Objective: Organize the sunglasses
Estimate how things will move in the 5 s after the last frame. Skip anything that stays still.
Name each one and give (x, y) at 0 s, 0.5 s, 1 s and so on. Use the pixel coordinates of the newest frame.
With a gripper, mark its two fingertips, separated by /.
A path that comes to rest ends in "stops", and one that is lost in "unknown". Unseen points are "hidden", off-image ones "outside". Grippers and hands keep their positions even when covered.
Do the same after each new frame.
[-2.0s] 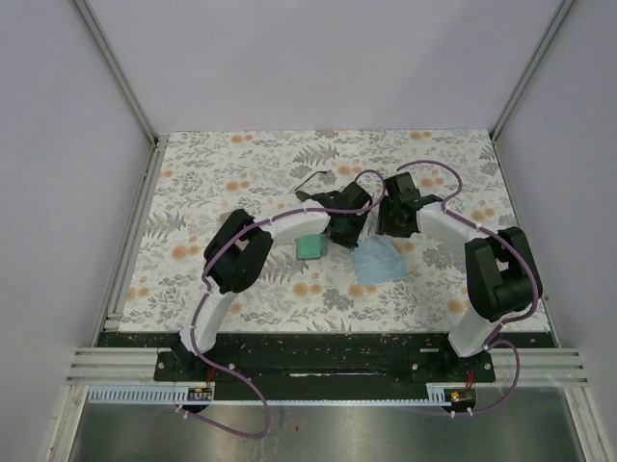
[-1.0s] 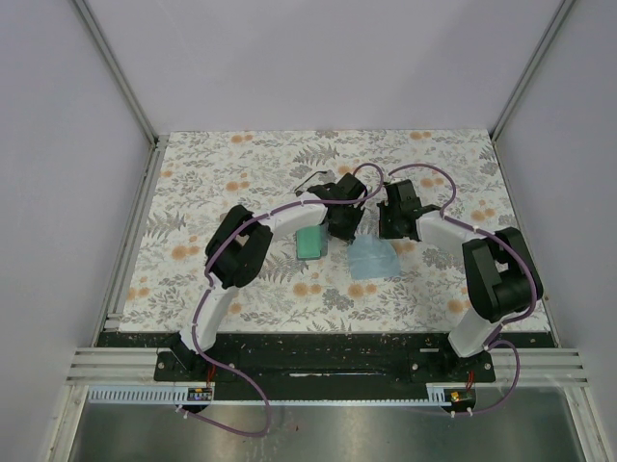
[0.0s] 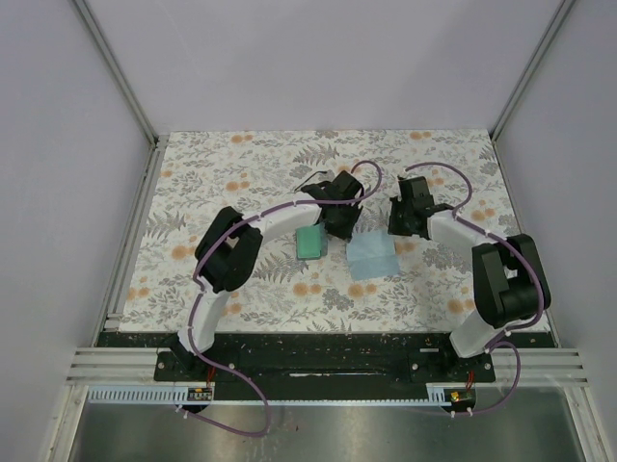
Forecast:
light blue cleaning cloth: (372, 255) (372, 258) (372, 261) (372, 264) (372, 265) (373, 267) (373, 269) (373, 270) (374, 268) stops
robot's left gripper: (349, 240)/(349, 240) (349, 249)/(349, 249) (352, 254)/(352, 254) (353, 259)/(353, 259) (353, 263)/(353, 263) (353, 272)/(355, 273) (351, 279)/(357, 283) (349, 255)/(355, 259) (344, 257)/(350, 261) (343, 259)/(348, 264) (346, 262)/(350, 265)
robot's right gripper: (392, 229)/(392, 229) (393, 236)/(393, 236) (395, 242)/(395, 242) (396, 247)/(396, 247) (399, 249)/(399, 249) (396, 253)/(403, 254) (395, 253)/(404, 256) (387, 254)/(398, 257) (386, 254)/(394, 257) (391, 251)/(391, 251) (392, 246)/(392, 246)

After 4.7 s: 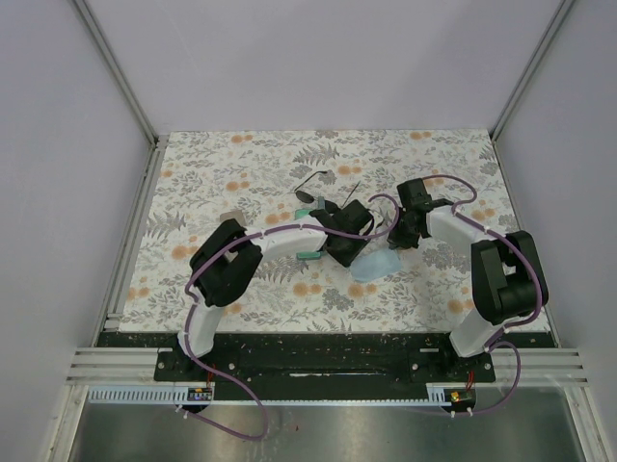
light blue cleaning cloth: (376, 266) (376, 264) (376, 262) (365, 251) (351, 241) (335, 235) (319, 230) (305, 225) (310, 224) (316, 223) (321, 221)
robot's left gripper: (344, 259)/(350, 263) (349, 263)/(351, 265) (351, 263)/(351, 263) (347, 256)/(347, 256) (329, 252)/(329, 252) (301, 246)/(301, 246) (287, 243)/(287, 243) (291, 245)/(291, 245) (307, 245)/(307, 245) (321, 243)/(321, 243) (328, 243)/(328, 243)
robot's right gripper: (392, 246)/(392, 246) (392, 247)/(392, 247) (393, 243)/(393, 243) (387, 240)/(387, 240) (364, 221)/(364, 221) (330, 206)/(330, 206) (309, 202)/(309, 202) (307, 204)/(307, 204) (313, 204)/(313, 204) (320, 200)/(320, 200) (319, 203)/(319, 203)

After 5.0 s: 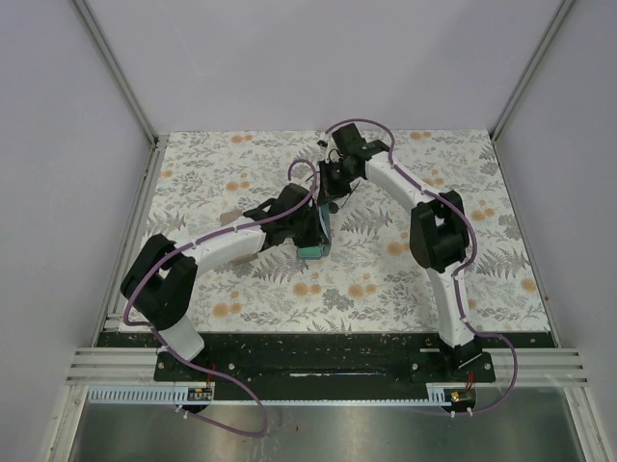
light blue cleaning cloth: (321, 221) (317, 222) (313, 222) (310, 223) (312, 227) (314, 228) (314, 224) (313, 224) (310, 224) (308, 225) (306, 219)
green-lined glasses case: (312, 232) (311, 231) (311, 230) (310, 229) (318, 227) (325, 226) (324, 226) (323, 226) (318, 226) (315, 226) (313, 227)
robot's left gripper: (328, 243)/(328, 243) (325, 242)/(325, 242) (320, 242)/(320, 242) (316, 238)/(316, 238) (307, 247)/(307, 247) (307, 244)/(307, 244) (310, 241)/(310, 241) (307, 238)/(307, 238) (304, 243)/(304, 243) stops
robot's right gripper: (319, 204)/(319, 204) (317, 204)/(317, 204) (309, 206)/(309, 206) (308, 205)/(308, 205) (309, 206)/(309, 206) (310, 207)/(310, 207) (313, 204)/(313, 204) (310, 199)/(310, 199) stops

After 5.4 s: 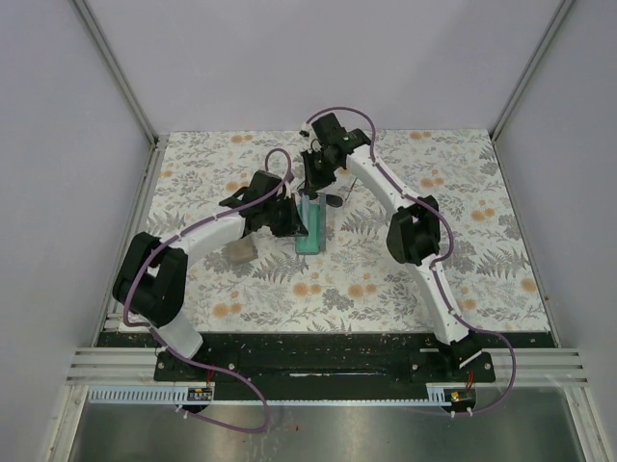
light blue cleaning cloth: (305, 214) (309, 214) (312, 217) (313, 218) (311, 214) (311, 216) (311, 218) (311, 221) (311, 224) stops
robot's left gripper: (307, 234)/(307, 234) (313, 238)/(313, 238) (318, 240)/(318, 240) (320, 241)/(320, 241) (316, 236)/(316, 236) (317, 240)/(317, 240) (317, 241)/(317, 241) (317, 241)/(317, 241) (312, 241)/(312, 241) (305, 246)/(305, 246) (301, 250)/(301, 250)

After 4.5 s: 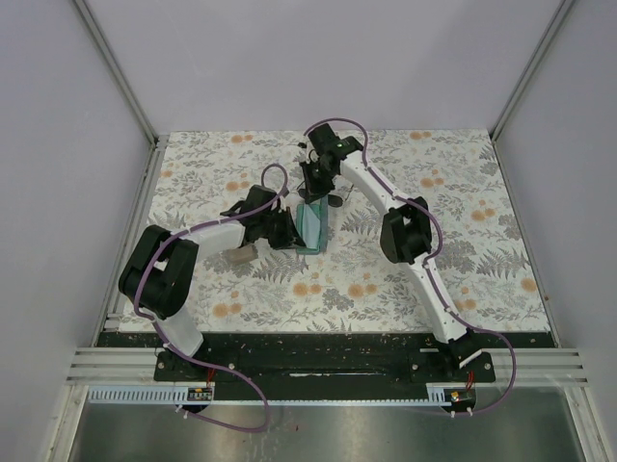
light blue cleaning cloth: (310, 226) (309, 228) (309, 230) (308, 230) (308, 229) (308, 229) (308, 229) (309, 228) (307, 229) (322, 244) (341, 260)
green-lined glasses case: (312, 227) (313, 227) (313, 227) (313, 227) (313, 227) (312, 227) (312, 227) (312, 227) (312, 229) (329, 243) (346, 258)
robot's left gripper: (305, 246)/(305, 246) (301, 250)/(301, 250) (301, 251)/(301, 251) (304, 249)/(304, 249) (297, 246)/(303, 244) (287, 243)/(296, 240) (290, 233)/(297, 231) (293, 230)/(299, 229) (291, 231)/(301, 229) (285, 221)/(296, 218) (292, 220)/(302, 217)
robot's right gripper: (307, 203)/(307, 203) (303, 205)/(303, 205) (303, 208)/(303, 208) (304, 208)/(304, 208) (301, 203)/(306, 202) (304, 193)/(326, 189) (316, 208)/(339, 209) (316, 214)/(332, 215) (319, 219)/(326, 219) (330, 230)/(336, 230) (361, 253)/(371, 253)

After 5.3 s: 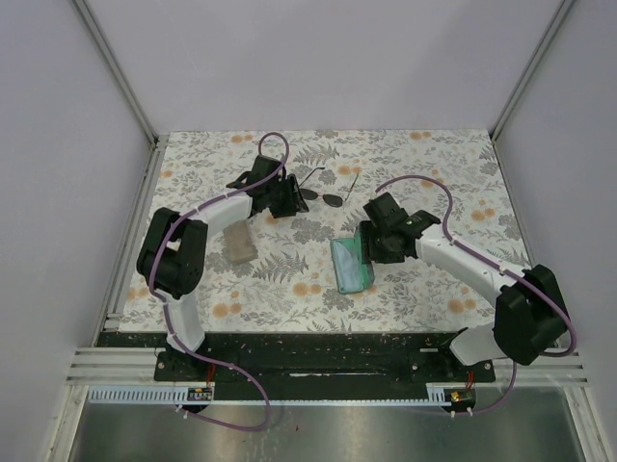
dark aviator sunglasses: (324, 192) (324, 192) (324, 192) (324, 192) (325, 193) (326, 199) (317, 207) (308, 216) (303, 220) (303, 223) (311, 239)
robot's left gripper: (296, 213)/(307, 209) (300, 215)/(318, 202) (311, 202)/(323, 182) (307, 211)/(316, 193) (315, 200)/(317, 195) (304, 202)/(304, 202) (291, 193)/(291, 193) (297, 215)/(297, 215) (296, 215)/(296, 215) (297, 220)/(297, 220) (307, 236)/(307, 236)
robot's right gripper: (364, 261)/(384, 260) (362, 259)/(388, 259) (364, 260)/(390, 260) (370, 256)/(398, 256) (371, 258)/(399, 258) (371, 258)/(399, 258) (348, 235)/(369, 233) (335, 243)/(341, 241) (332, 254)/(332, 254) (329, 254)/(329, 254) (319, 237)/(319, 237)

